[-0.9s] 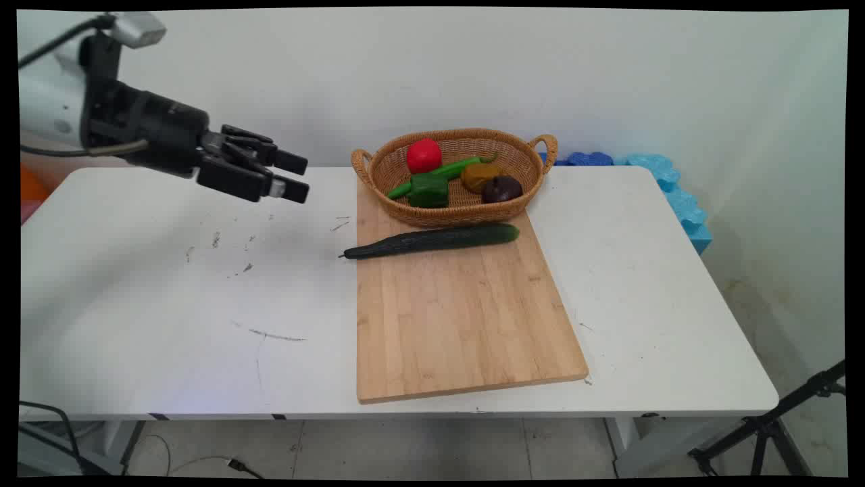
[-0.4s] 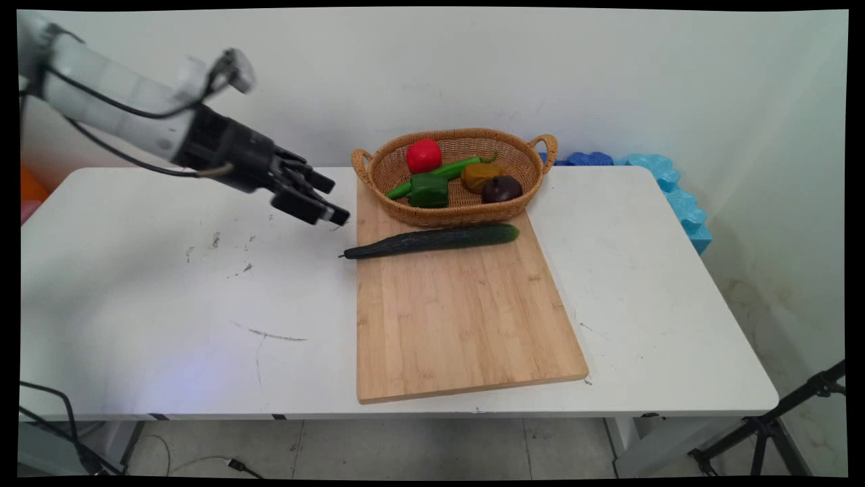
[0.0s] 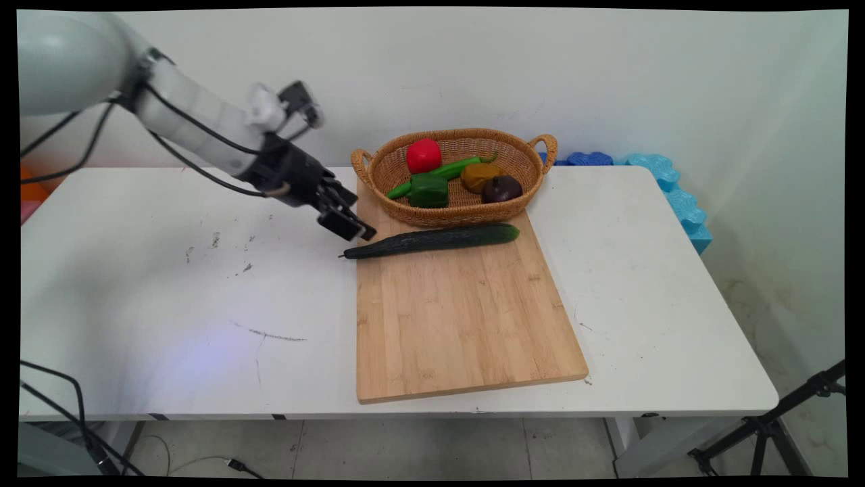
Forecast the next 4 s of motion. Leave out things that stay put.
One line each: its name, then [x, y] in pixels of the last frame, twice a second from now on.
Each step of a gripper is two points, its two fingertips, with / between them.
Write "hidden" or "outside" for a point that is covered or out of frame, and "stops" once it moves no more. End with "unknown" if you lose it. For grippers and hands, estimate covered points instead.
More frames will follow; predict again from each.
dark green cucumber: [434, 239] [434, 239] [434, 239] [435, 242] [436, 245] [441, 228] [447, 209] [447, 192] [439, 177]
black robot gripper: [373, 234]/[355, 200] [389, 250]/[377, 219] [404, 261]/[391, 230] [403, 260]/[394, 236] [403, 260]/[397, 243] [405, 242]/[400, 227] [408, 221]/[404, 208] [409, 203]/[406, 190] [408, 187]/[406, 175]

